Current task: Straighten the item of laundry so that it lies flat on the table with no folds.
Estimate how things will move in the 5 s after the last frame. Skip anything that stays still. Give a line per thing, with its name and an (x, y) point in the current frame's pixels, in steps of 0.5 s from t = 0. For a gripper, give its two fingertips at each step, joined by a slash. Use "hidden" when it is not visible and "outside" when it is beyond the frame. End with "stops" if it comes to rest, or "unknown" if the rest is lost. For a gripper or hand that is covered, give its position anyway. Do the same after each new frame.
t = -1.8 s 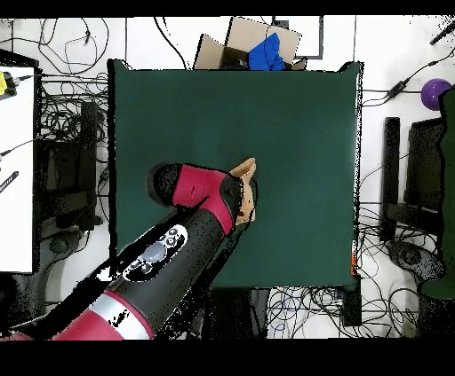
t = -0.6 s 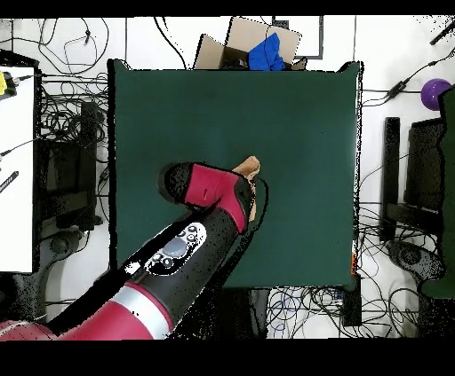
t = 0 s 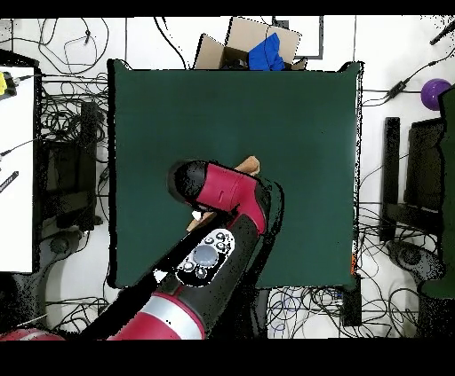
tan towel: (224, 198) (223, 197) (222, 197) (220, 196) (219, 195) (221, 192) (224, 188) (227, 185) (225, 184) (220, 184) (220, 178)
gripper: (240, 192)/(240, 192) (236, 189)/(236, 189) (231, 195)/(231, 195) (228, 197)/(228, 197) (228, 196)/(228, 196) (229, 201)/(229, 201) (235, 202)/(235, 202) (238, 198)/(238, 198) (239, 202)/(239, 202) (236, 206)/(236, 206) (236, 192)/(236, 192)

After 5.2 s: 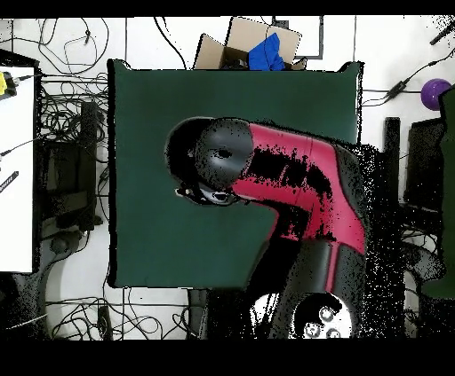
tan towel: (222, 174) (234, 171) (237, 176) (238, 180) (241, 192) (239, 217) (240, 230) (241, 229) (248, 225) (252, 206) (252, 194)
gripper: (242, 178)/(242, 178) (248, 175)/(248, 175) (245, 182)/(245, 182) (246, 193)/(246, 193) (250, 206)/(250, 206) (240, 220)/(240, 220) (246, 244)/(246, 244) (252, 246)/(252, 246) (261, 242)/(261, 242) (269, 213)/(269, 213) (260, 198)/(260, 198)

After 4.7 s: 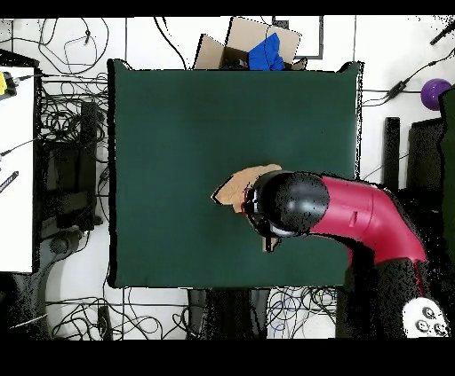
tan towel: (254, 199) (251, 191) (237, 202) (229, 211) (232, 225) (239, 233) (243, 233) (246, 232) (249, 219) (249, 212) (246, 208)
gripper: (269, 201)/(269, 201) (250, 202)/(250, 202) (233, 210)/(233, 210) (235, 225)/(235, 225) (242, 242)/(242, 242) (247, 254)/(247, 254) (245, 259)/(245, 259) (251, 255)/(251, 255) (272, 231)/(272, 231) (279, 216)/(279, 216) (269, 211)/(269, 211)

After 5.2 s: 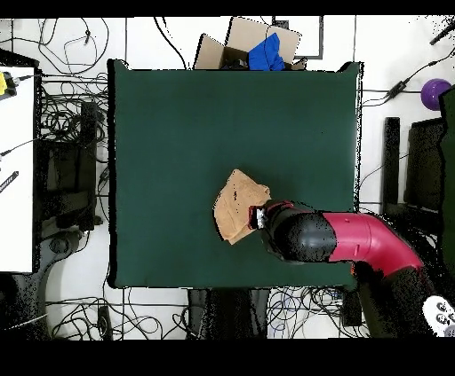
tan towel: (245, 207) (242, 202) (241, 191) (246, 178) (251, 189) (246, 183) (224, 195) (185, 216) (149, 218) (151, 210) (165, 213)
gripper: (263, 206)/(263, 206) (257, 198)/(257, 198) (264, 192)/(264, 192) (274, 184)/(274, 184) (275, 183)/(275, 183) (262, 177)/(262, 177) (236, 188)/(236, 188) (179, 220)/(179, 220) (128, 221)/(128, 221) (151, 216)/(151, 216) (164, 219)/(164, 219)

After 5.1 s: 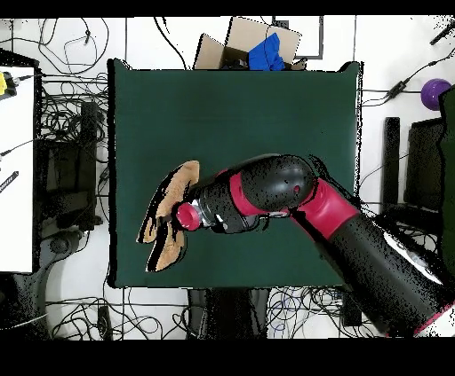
tan towel: (170, 214) (171, 214) (171, 213) (169, 210) (173, 202) (183, 198) (190, 198) (197, 197) (202, 196) (209, 195) (222, 193)
gripper: (163, 220)/(163, 220) (161, 221)/(161, 221) (161, 220)/(161, 220) (161, 214)/(161, 214) (172, 202)/(172, 202) (184, 200)/(184, 200) (195, 199)/(195, 199) (202, 197)/(202, 197) (207, 194)/(207, 194) (217, 192)/(217, 192) (228, 193)/(228, 193)

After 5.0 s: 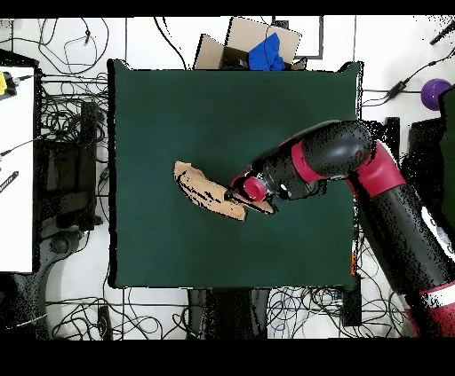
tan towel: (220, 193) (232, 189) (254, 194) (279, 207) (297, 224) (309, 237) (317, 242) (319, 253) (322, 268) (310, 261) (290, 250)
gripper: (227, 193)/(227, 193) (238, 190)/(238, 190) (257, 195)/(257, 195) (297, 210)/(297, 210) (317, 230)/(317, 230) (328, 249)/(328, 249) (339, 256)/(339, 256) (355, 280)/(355, 280) (345, 292)/(345, 292) (330, 285)/(330, 285) (304, 267)/(304, 267)

